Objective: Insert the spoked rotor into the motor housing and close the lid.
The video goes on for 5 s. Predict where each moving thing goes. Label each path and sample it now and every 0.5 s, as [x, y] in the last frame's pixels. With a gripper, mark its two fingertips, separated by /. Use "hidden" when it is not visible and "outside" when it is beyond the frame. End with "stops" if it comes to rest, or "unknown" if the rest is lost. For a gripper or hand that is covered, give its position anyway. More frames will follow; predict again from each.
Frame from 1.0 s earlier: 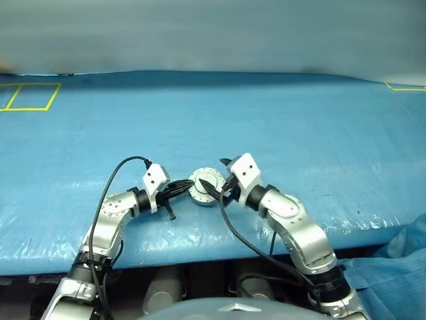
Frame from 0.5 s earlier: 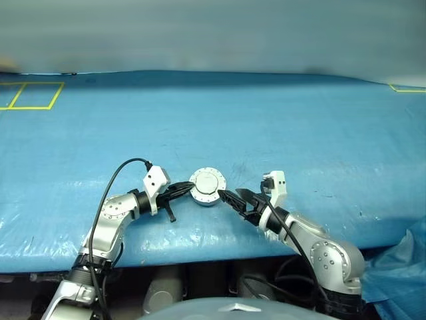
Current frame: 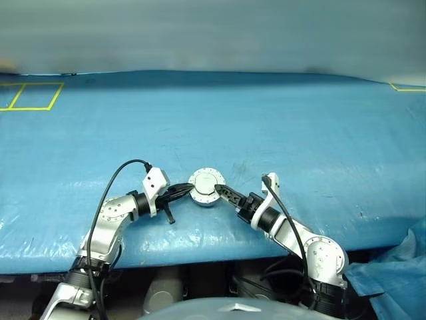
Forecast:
round silver motor housing: [206, 187] [206, 187] [203, 186] [202, 185] [210, 167] [207, 149] [196, 147] [188, 152] [185, 153] [181, 153] [153, 146]
left gripper: [193, 185]/[194, 186] [192, 185]/[194, 187] [190, 185]/[191, 186] [188, 183]/[190, 184] [180, 167]/[182, 168] [184, 155]/[185, 158] [188, 146]/[188, 153] [191, 144]/[190, 153] [189, 145]/[188, 154] [184, 145]/[183, 154] [154, 136]/[155, 145]
right gripper: [215, 185]/[218, 189] [217, 186]/[219, 189] [216, 185]/[219, 188] [216, 185]/[218, 187] [224, 169]/[226, 173] [221, 152]/[224, 159] [211, 151]/[215, 157] [203, 156]/[207, 162] [204, 154]/[208, 161] [208, 149]/[211, 157] [218, 149]/[231, 154]

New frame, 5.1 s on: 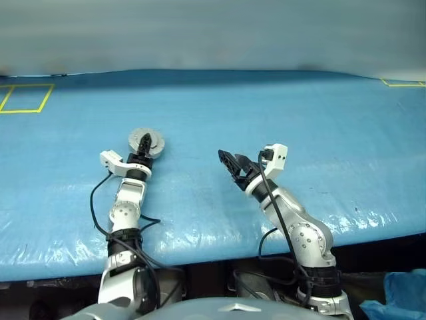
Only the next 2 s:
round silver motor housing: [146, 143] [130, 145] [114, 146] stops
left gripper: [148, 133]/[148, 143] [113, 139]/[110, 153] [79, 144]/[72, 164] [119, 145]/[121, 169] [183, 159]/[197, 184]
right gripper: [219, 150]/[235, 154] [218, 152]/[234, 155] [216, 153]/[234, 156] [221, 162]/[241, 156] [224, 170]/[246, 157]

